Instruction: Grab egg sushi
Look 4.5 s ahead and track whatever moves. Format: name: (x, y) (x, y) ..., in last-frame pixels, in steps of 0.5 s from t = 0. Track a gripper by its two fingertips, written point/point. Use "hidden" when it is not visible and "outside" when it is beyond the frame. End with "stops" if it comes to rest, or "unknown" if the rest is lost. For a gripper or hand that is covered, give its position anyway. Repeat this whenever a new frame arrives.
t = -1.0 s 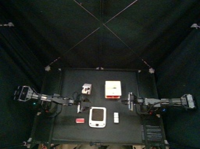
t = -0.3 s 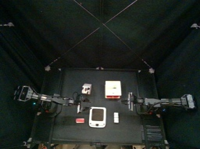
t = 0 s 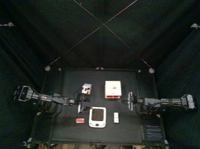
robot's left gripper: (92, 102)/(91, 110) (93, 99)/(93, 107) (95, 93)/(95, 100) (98, 84)/(99, 91) (104, 83)/(106, 90) (109, 83)/(111, 89) (111, 83)/(112, 90) stops

